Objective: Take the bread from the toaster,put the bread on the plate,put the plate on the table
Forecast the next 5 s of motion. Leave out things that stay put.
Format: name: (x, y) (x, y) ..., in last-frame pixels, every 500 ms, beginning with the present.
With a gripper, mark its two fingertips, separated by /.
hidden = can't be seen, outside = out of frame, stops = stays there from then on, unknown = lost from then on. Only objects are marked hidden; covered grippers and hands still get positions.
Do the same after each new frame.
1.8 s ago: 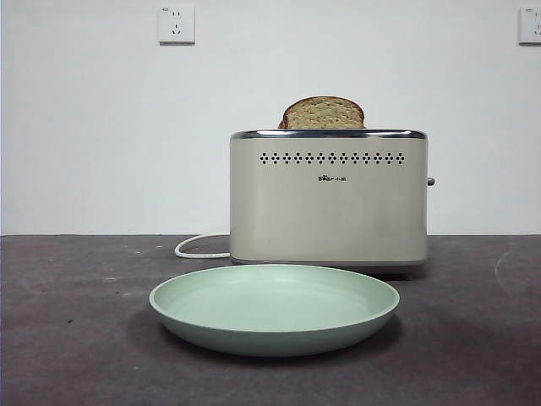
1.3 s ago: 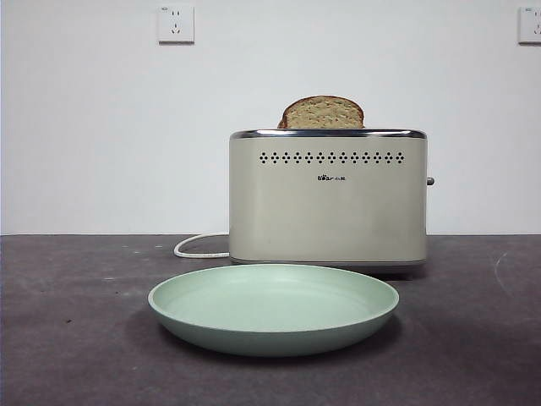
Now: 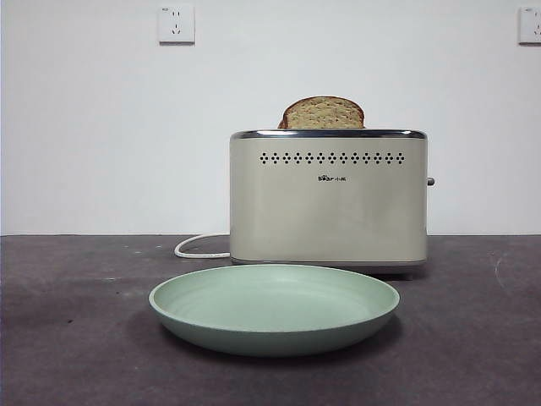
slice of bread: (323, 148) (323, 148) (323, 148) (323, 148) (323, 148) (323, 148) (323, 148) (323, 148) (317, 141) (288, 75) (232, 14)
left gripper: outside outside outside outside (214, 8)/(183, 23) (300, 41)/(262, 63) (313, 79)/(278, 91) (317, 115)/(288, 117) (301, 111)/(296, 110) (261, 50)/(256, 50) outside

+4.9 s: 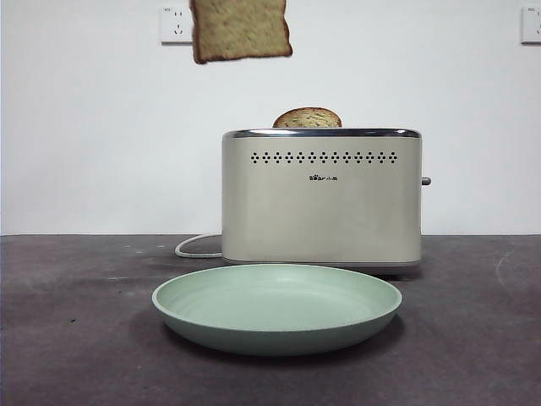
slice of bread: (240, 15) (170, 4) (92, 12) (47, 48) (37, 63) (39, 59) (47, 48) (90, 27) (125, 96) (144, 164) (147, 182)
light green plate: (274, 308) (274, 308) (274, 308) (274, 308) (274, 308) (274, 308) (272, 245) (204, 210) (162, 191) (149, 187) (152, 190)
left gripper: outside outside outside outside outside outside outside outside (120, 67)/(97, 83) (140, 80)/(100, 107) (160, 67)/(103, 125)
right gripper: outside outside (447, 25)/(497, 54) (412, 149)/(474, 210) (354, 276)/(412, 310) (363, 302)/(401, 320) (371, 241)/(383, 245) (327, 198)/(338, 200) (297, 181)/(307, 183) (286, 173)/(296, 175) (286, 172)/(296, 174)

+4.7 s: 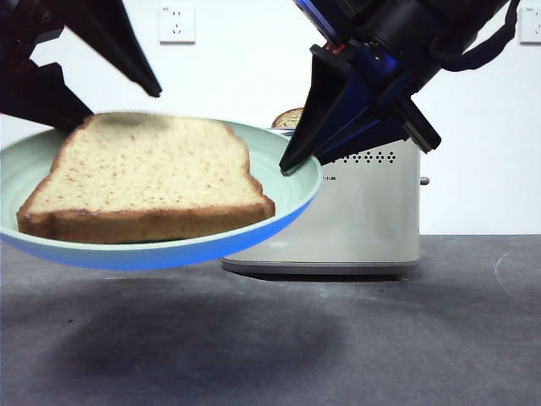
slice of bread: (148, 180) (147, 184) (199, 196) (266, 218) (287, 299) (272, 305) stops
light green plate: (149, 190) (156, 190) (203, 200) (269, 220) (292, 302) (279, 311) stops
left gripper: (158, 93)/(103, 129) (162, 46)/(103, 121) outside outside outside outside outside outside outside outside outside
right gripper: (285, 170)/(295, 173) (287, 174)/(297, 175) (323, 185)/(333, 187) (374, 206)/(384, 208) (393, 284)/(403, 287) (380, 305)/(391, 309) (359, 262)/(418, 290) (392, 79)/(440, 139) outside outside outside

